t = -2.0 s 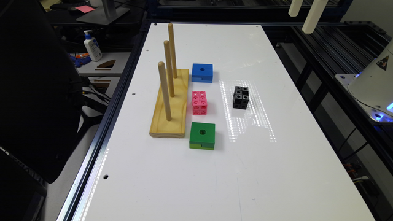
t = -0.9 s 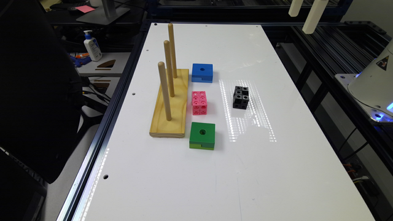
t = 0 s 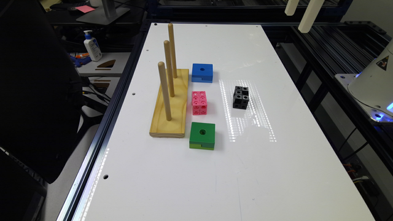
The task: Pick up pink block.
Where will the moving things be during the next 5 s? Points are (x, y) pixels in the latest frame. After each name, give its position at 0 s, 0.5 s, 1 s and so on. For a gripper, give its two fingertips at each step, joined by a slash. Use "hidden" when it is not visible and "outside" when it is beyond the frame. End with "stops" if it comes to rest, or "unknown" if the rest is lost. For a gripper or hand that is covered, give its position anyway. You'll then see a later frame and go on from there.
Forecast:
robot gripper: (303, 31)/(289, 14) (300, 31)/(286, 14) (290, 33)/(278, 15) (280, 31)/(269, 14) (272, 31)/(262, 14) (262, 29)/(253, 13) (248, 32)/(241, 15) (234, 34)/(228, 16) (223, 38)/(219, 20) (218, 53)/(214, 33) (214, 63)/(211, 42)

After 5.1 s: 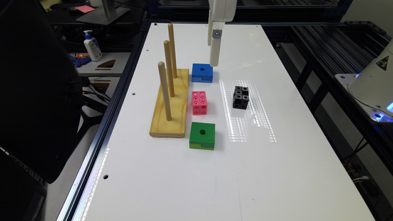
robot gripper: (214, 65)/(211, 44) (212, 73)/(210, 52) (207, 84)/(205, 62) (201, 94)/(200, 71) (198, 103)/(198, 79) (197, 109)/(198, 85) (199, 112)/(199, 88) (199, 116)/(199, 92) (196, 119)/(197, 97) (196, 118)/(197, 96) (195, 113)/(196, 91)

